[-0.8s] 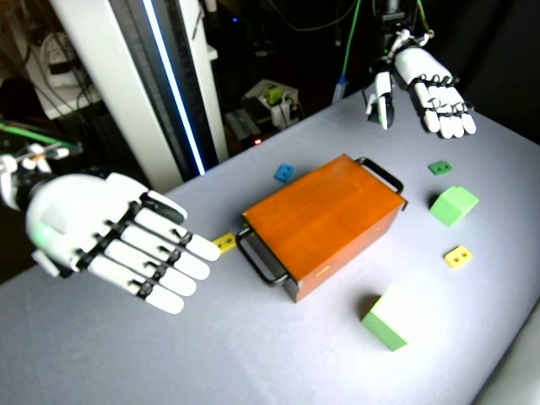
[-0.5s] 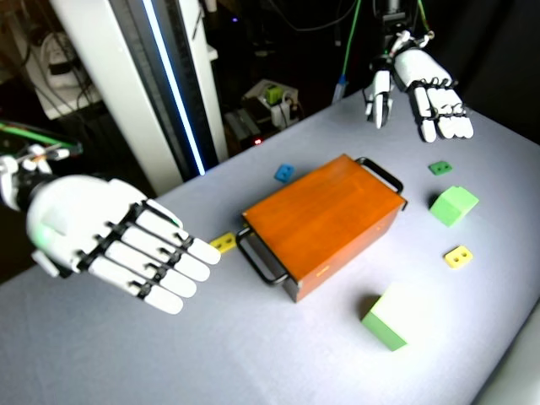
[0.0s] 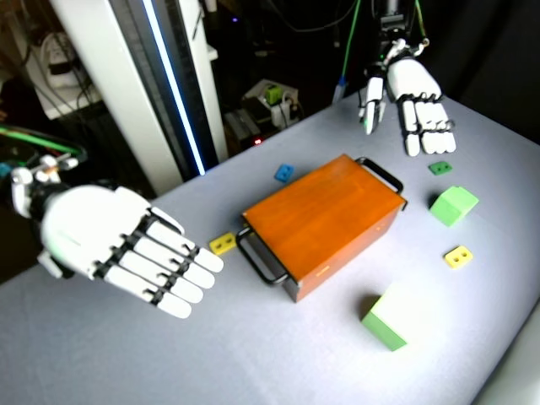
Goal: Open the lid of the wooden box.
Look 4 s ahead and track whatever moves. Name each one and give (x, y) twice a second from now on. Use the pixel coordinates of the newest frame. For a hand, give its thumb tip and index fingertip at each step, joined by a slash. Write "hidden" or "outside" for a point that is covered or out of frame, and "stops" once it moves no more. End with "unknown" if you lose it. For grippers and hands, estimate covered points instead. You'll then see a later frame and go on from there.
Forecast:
wooden box with hinged lid: (322, 226) (322, 226) (322, 226) (322, 226) (323, 225) (328, 222) (338, 219) (342, 230) (354, 267)
left white robot hand: (181, 232)/(219, 267) (188, 238)/(229, 272) (200, 241)/(240, 270) (213, 244)/(251, 268) (219, 244)/(257, 267) (220, 235)/(262, 262) (224, 226)/(271, 256) (229, 241)/(273, 273) (234, 248)/(288, 281)
right white robot hand: (369, 132)/(413, 154) (361, 142)/(399, 170) (355, 146)/(391, 173) (349, 150)/(384, 177) (345, 151)/(378, 176) (351, 142)/(388, 156) (366, 134)/(409, 140) (374, 140)/(422, 154) (381, 153)/(428, 173)

